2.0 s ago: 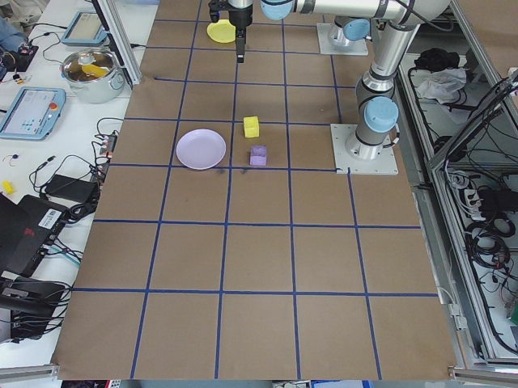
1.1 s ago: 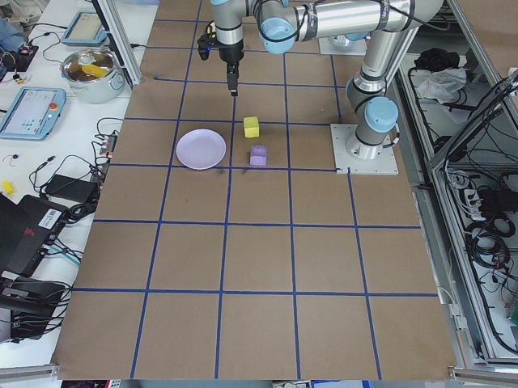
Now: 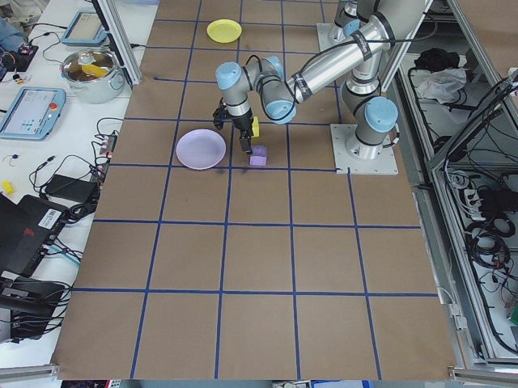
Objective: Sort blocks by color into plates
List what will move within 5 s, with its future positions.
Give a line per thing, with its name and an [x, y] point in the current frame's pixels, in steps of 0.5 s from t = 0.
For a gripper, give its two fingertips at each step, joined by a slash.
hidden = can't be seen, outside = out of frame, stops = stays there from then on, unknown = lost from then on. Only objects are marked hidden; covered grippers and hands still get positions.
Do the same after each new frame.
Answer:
purple block: [258, 156] [258, 156] [258, 156] [258, 156] [259, 156] [260, 157] [260, 157] [234, 147] [208, 138] [202, 139] [202, 142]
robot's left gripper: [249, 153]/[251, 136] [254, 152]/[255, 134] [257, 162]/[257, 145] [259, 163]/[258, 145] [262, 159]/[261, 153] [261, 156]/[261, 156] [263, 155]/[263, 155] [234, 140]/[234, 140] [208, 139]/[208, 138] [204, 144]/[205, 141] [203, 150]/[206, 134]

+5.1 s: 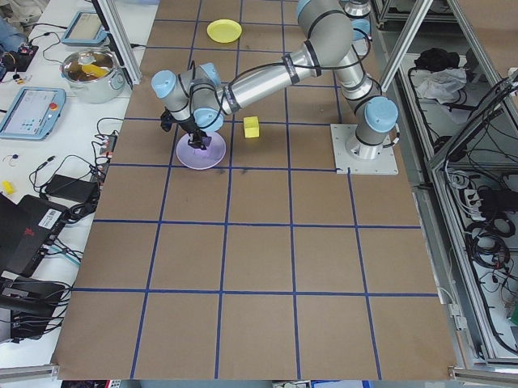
yellow block: [251, 127] [251, 127] [251, 127] [251, 127] [251, 127] [251, 127] [250, 115] [249, 104] [249, 93] [256, 75] [261, 63]
robot's left gripper: [203, 151]/[206, 134] [205, 152]/[208, 134] [212, 137]/[212, 120] [235, 126]/[229, 111] [250, 134]/[244, 119] [255, 131]/[250, 116] [254, 129]/[254, 127] [255, 126]/[255, 126] [252, 91]/[252, 91] [258, 64]/[258, 64] [265, 64]/[265, 60]

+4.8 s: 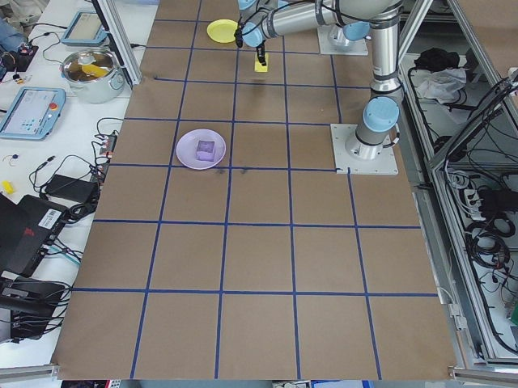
robot's left gripper: [264, 63]/[264, 61] [264, 68]/[263, 55] [264, 69]/[262, 56] [260, 63]/[260, 49] [243, 65]/[245, 49] [241, 71]/[241, 54] [233, 54]/[233, 38] [232, 45]/[233, 29] [234, 40]/[235, 23] stops
robot's right gripper: outside outside outside outside outside [243, 11]/[242, 1] [249, 39]/[248, 28] [254, 61]/[252, 50] [258, 67]/[256, 57] [262, 70]/[260, 59] [264, 70]/[263, 67]

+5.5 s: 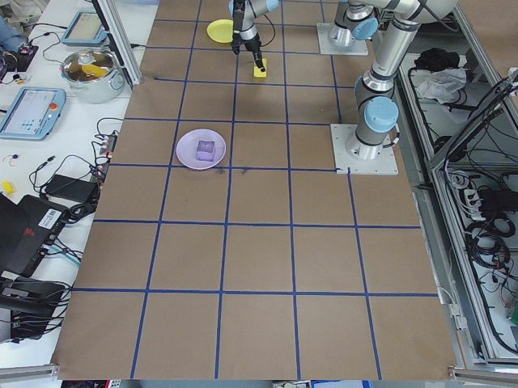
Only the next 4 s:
yellow block: [260, 68] [242, 46] [228, 28] [226, 18] [225, 20] [224, 24] [223, 28] stops
robot's right gripper: [263, 69]/[263, 69] [246, 55]/[246, 55] [229, 24]/[229, 24] [229, 14]/[229, 14] [228, 28]/[228, 15] [227, 22]/[225, 9] [228, 5]/outside outside outside

